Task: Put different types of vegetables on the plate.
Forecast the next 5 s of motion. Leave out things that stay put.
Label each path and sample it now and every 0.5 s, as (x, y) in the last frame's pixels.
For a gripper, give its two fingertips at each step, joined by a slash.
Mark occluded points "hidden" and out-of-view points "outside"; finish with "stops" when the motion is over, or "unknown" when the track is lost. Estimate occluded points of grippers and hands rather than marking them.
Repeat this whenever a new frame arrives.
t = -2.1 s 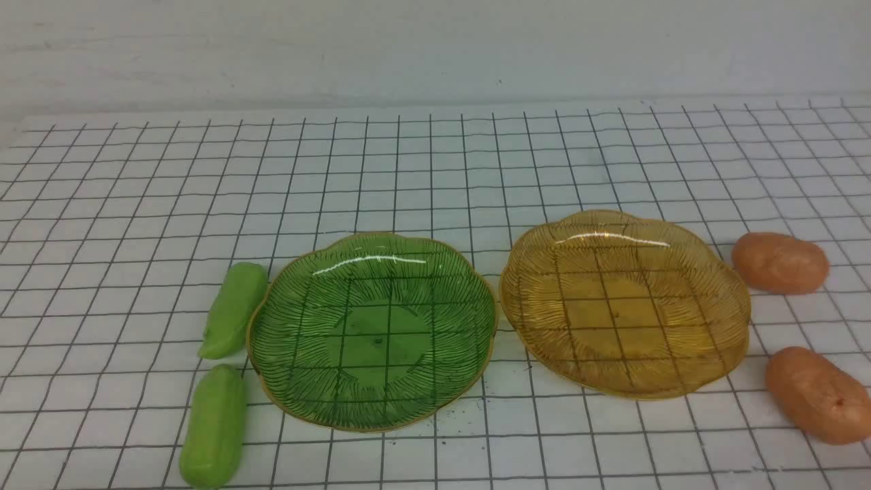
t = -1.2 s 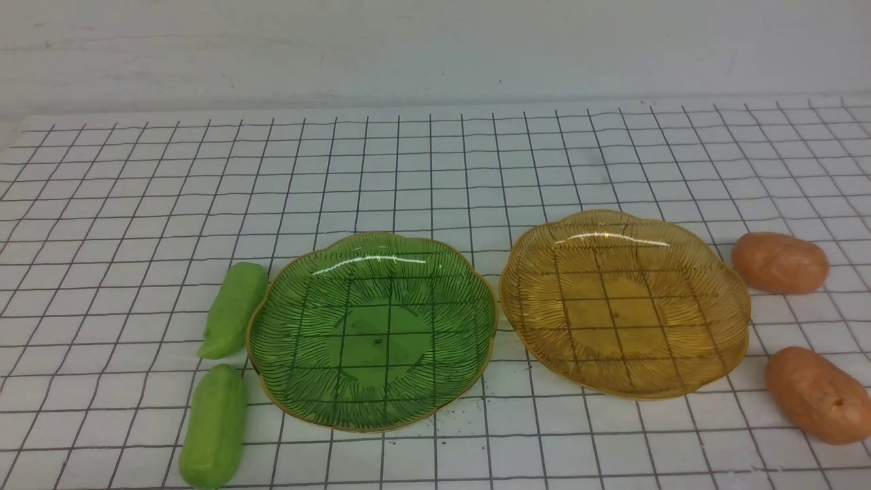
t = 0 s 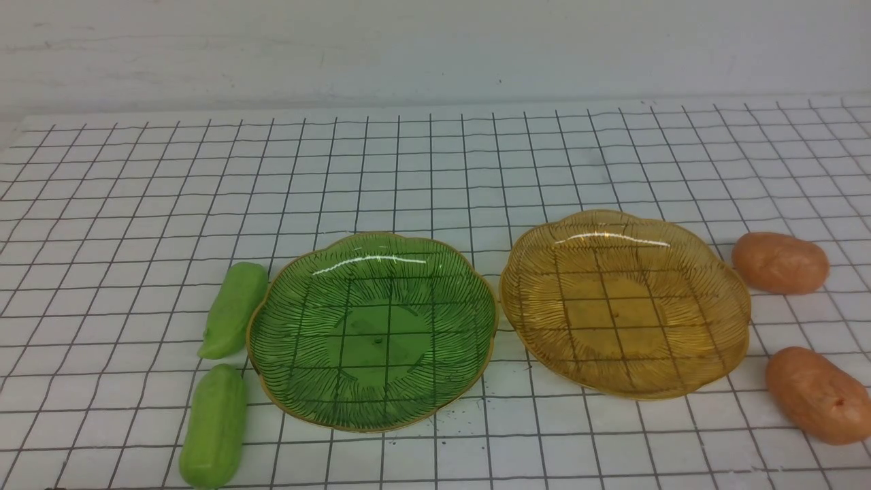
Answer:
brown potato: (819, 395) (819, 395) (819, 395) (819, 395) (806, 377) (758, 312) (710, 253) (660, 298) (602, 310) (566, 309) (555, 309)
robot's left gripper: outside (102, 470)/(102, 470) (124, 457)/(124, 457) outside outside outside outside outside outside outside outside
robot's right gripper: outside outside outside (852, 364)/(863, 365) (800, 394)/outside (812, 402)/outside (674, 253)/(728, 250) (643, 272)/(712, 271) (741, 207)/(813, 232) (780, 221)/(822, 275) (753, 241)/(780, 292)

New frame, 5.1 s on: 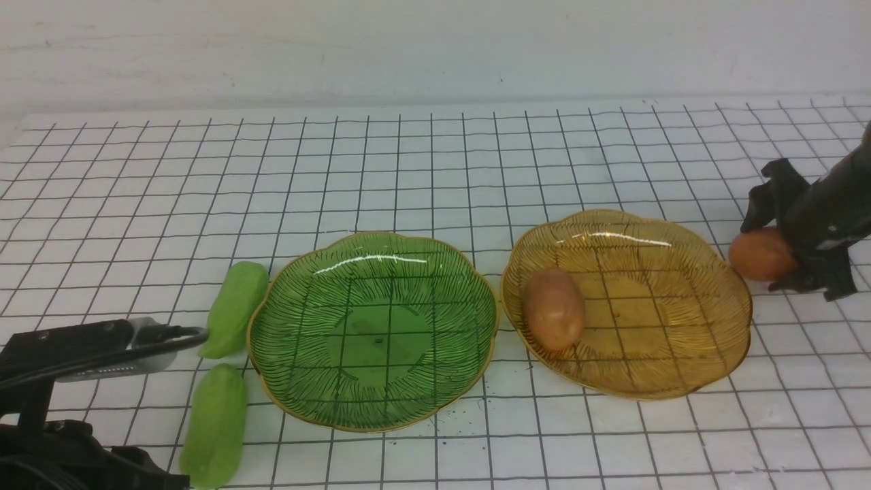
brown potato: (772, 255) (738, 228) (666, 170) (616, 277) (627, 348) (628, 355) (637, 354) (639, 356) (635, 355) stops
rounded green cucumber: (214, 425) (214, 425) (214, 425) (214, 425) (214, 425) (214, 425) (210, 422) (204, 363) (250, 326) (329, 327) (388, 327)
robot's left gripper: outside outside outside (154, 487)/(188, 486) (152, 463)/(189, 460) (158, 441)/(207, 430) (179, 463)/(226, 452) (168, 458)/(213, 452) (309, 339)/(349, 330) (397, 323)/(453, 315) (269, 269)/(319, 256)
robot's right gripper: (752, 241)/(778, 291) (748, 206)/(790, 244) (625, 182)/(677, 195) (581, 298)/(636, 275) (574, 257)/(646, 235) (726, 280)/(794, 261) (770, 356)/(834, 335) stops

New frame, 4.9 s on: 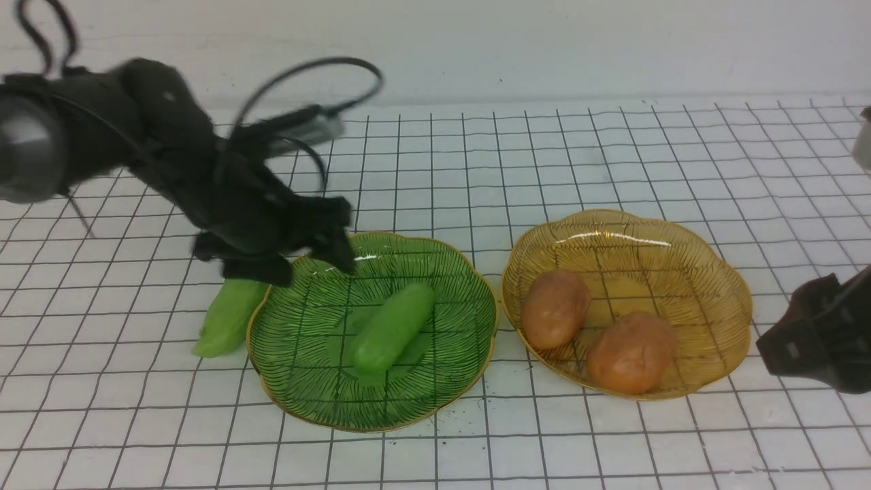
pointed green cucumber: (233, 310) (226, 308) (218, 306) (223, 276) (296, 280) (311, 307) stops
robot's left gripper: (300, 280)/(352, 268) (216, 261)/(259, 246) (227, 280)/(263, 267) (200, 213)/(232, 204) (337, 261)/(369, 260) (332, 262)/(371, 261) (334, 207)/(334, 207) (319, 187)/(319, 187) (291, 179)/(291, 179) (177, 113)/(177, 113) (8, 57)/(8, 57)
robot's right gripper: (773, 354)/(837, 333) (773, 357)/(837, 335) (775, 379)/(837, 357) (775, 380)/(837, 357) (809, 358)/(842, 346) outside outside outside outside outside outside

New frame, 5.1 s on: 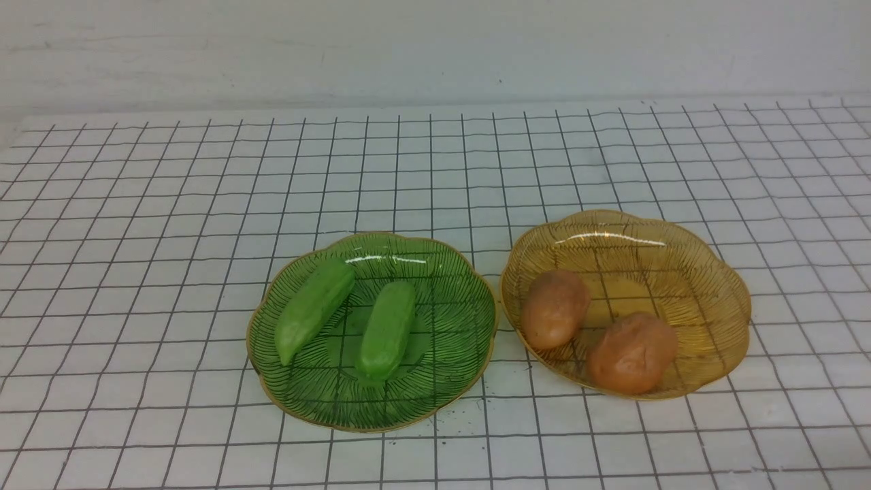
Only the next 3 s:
robot's left gripper: outside outside (60, 409)/(60, 409) (84, 455)/(84, 455) outside outside outside

